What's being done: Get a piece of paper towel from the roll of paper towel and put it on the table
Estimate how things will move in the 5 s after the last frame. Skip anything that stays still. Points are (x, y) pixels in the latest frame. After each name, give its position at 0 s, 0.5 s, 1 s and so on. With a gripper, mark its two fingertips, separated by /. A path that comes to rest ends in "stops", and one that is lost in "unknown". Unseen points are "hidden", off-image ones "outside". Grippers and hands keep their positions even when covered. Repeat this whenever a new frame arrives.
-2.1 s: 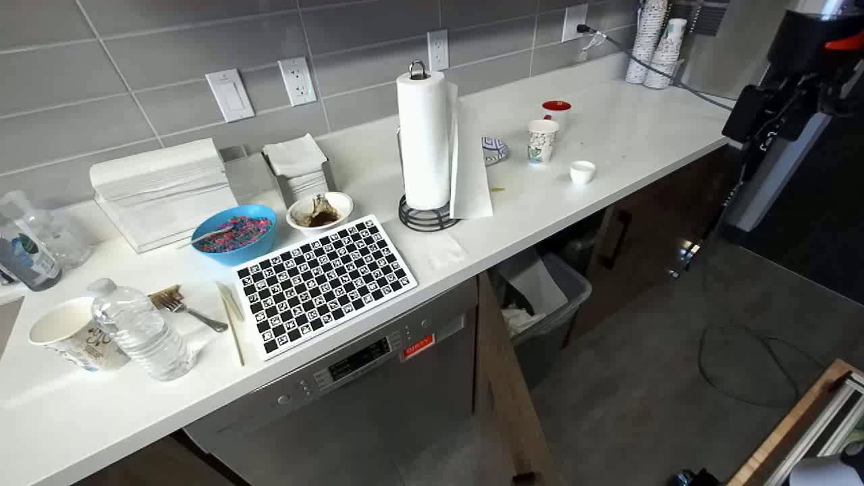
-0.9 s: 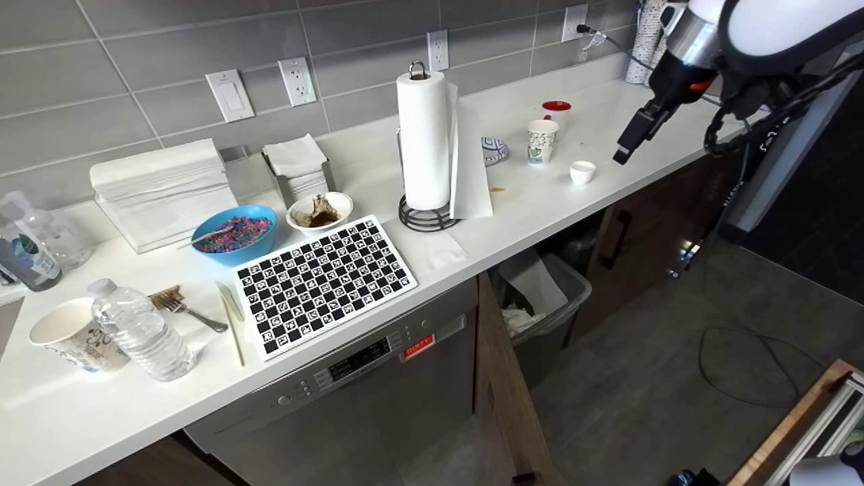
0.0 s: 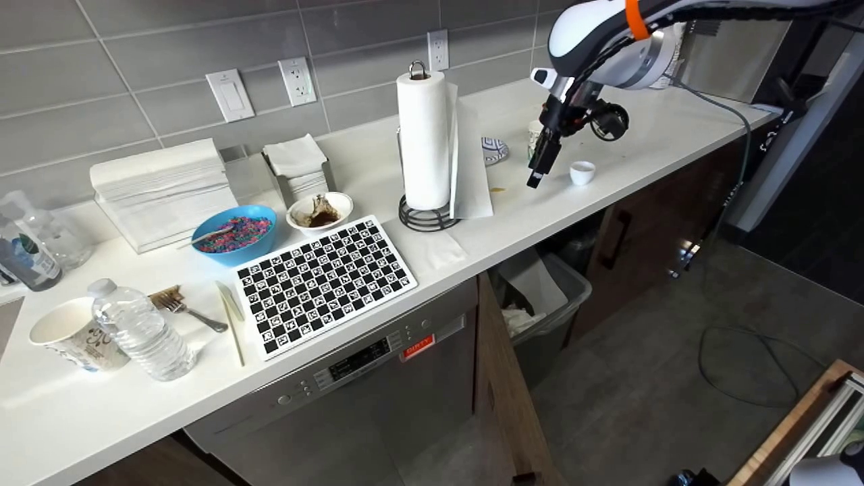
white paper towel sheet: (467, 161) (467, 161) (467, 161) (467, 161) (467, 161) (467, 161) (467, 162) (466, 162) (468, 162) (476, 160) (483, 153)
gripper: (532, 169)/(532, 186) (512, 171)/(514, 187) (499, 171)/(501, 186) (493, 174)/(496, 188) (491, 179)/(492, 191) (481, 186)/(482, 197) (470, 189)/(471, 195) (469, 193)/(469, 193) (472, 193)/(472, 193) (487, 186)/(487, 186) (503, 172)/(503, 172)

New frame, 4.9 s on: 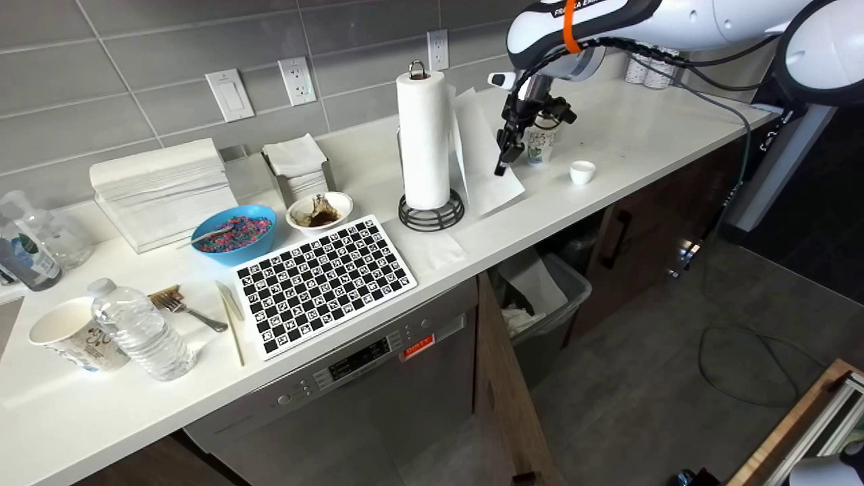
white paper towel sheet: (482, 157) (487, 144) (498, 129) (510, 106) (514, 96) (521, 89) (529, 83) (536, 76) (531, 63) (527, 51) (521, 38)
gripper: (499, 175)/(499, 175) (510, 161)/(510, 161) (530, 138)/(530, 138) (550, 110)/(550, 110) (554, 95)/(554, 95) (563, 78)/(563, 78) (570, 64)/(570, 64) (569, 54)/(569, 54) (568, 35)/(568, 35) (560, 18)/(560, 18) outside

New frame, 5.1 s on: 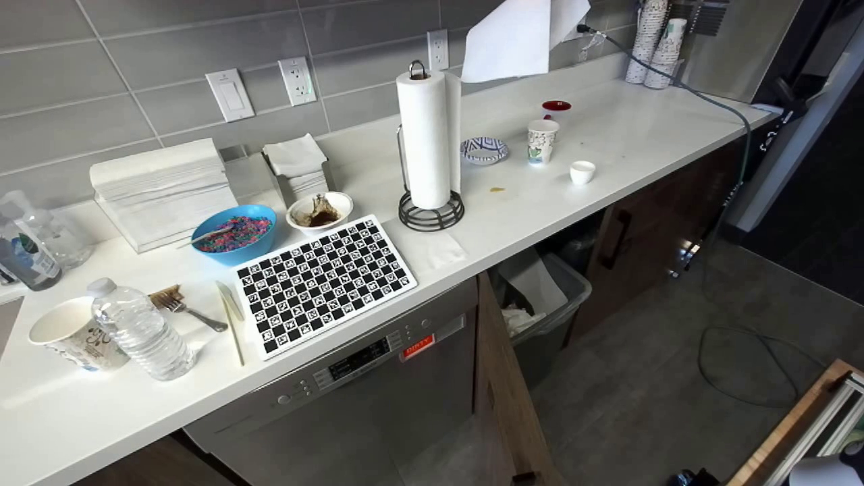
white paper towel sheet: (520, 35) (519, 28) (522, 30) (521, 22) (519, 15) (526, 27) (540, 49) (569, 87) (575, 118) (569, 144) (562, 171)
gripper: outside outside outside outside outside outside (565, 12)/(565, 13) (596, 49)/(596, 49) (601, 91)/(601, 91) (589, 123)/(589, 123) (584, 139)/(584, 139)

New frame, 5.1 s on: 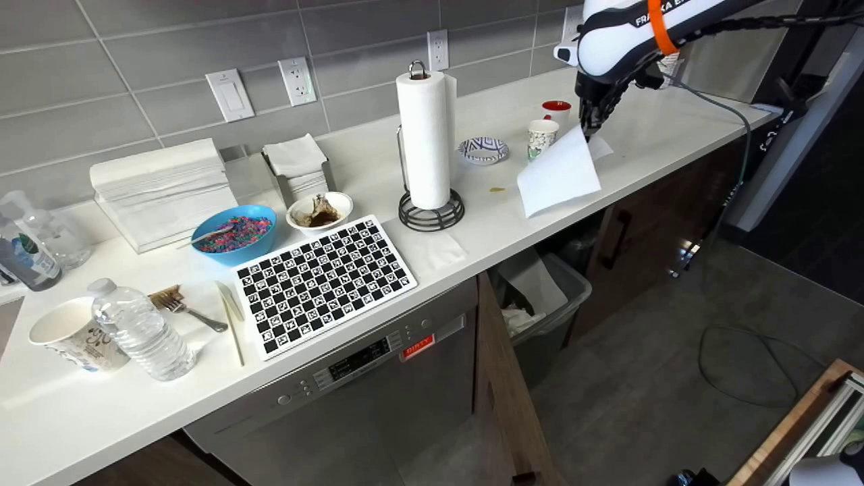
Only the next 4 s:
white paper towel sheet: (562, 174) (555, 179) (543, 178) (536, 184) (529, 190) (522, 197) stops
gripper: (583, 140)/(583, 141) (577, 150)/(577, 150) (573, 154)/(573, 154) (571, 147)/(572, 154) (563, 127)/(564, 147) (577, 109)/(577, 131) (579, 101)/(578, 118) (566, 93)/(561, 109) (563, 91)/(557, 107)

